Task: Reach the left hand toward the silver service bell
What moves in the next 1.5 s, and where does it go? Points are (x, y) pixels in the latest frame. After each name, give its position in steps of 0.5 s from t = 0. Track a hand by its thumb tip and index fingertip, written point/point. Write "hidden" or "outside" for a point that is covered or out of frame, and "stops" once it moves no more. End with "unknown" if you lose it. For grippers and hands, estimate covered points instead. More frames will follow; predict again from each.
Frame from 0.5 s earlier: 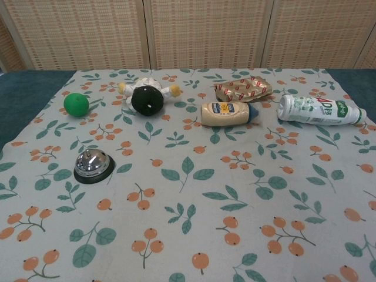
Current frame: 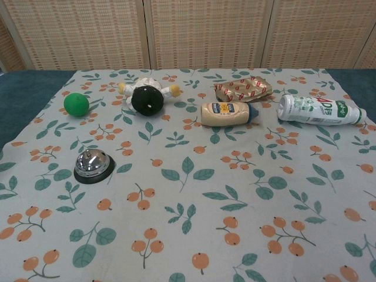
robot hand: outside (48, 137)/(86, 115) (74, 157)/(107, 135) (44, 139)/(83, 116)

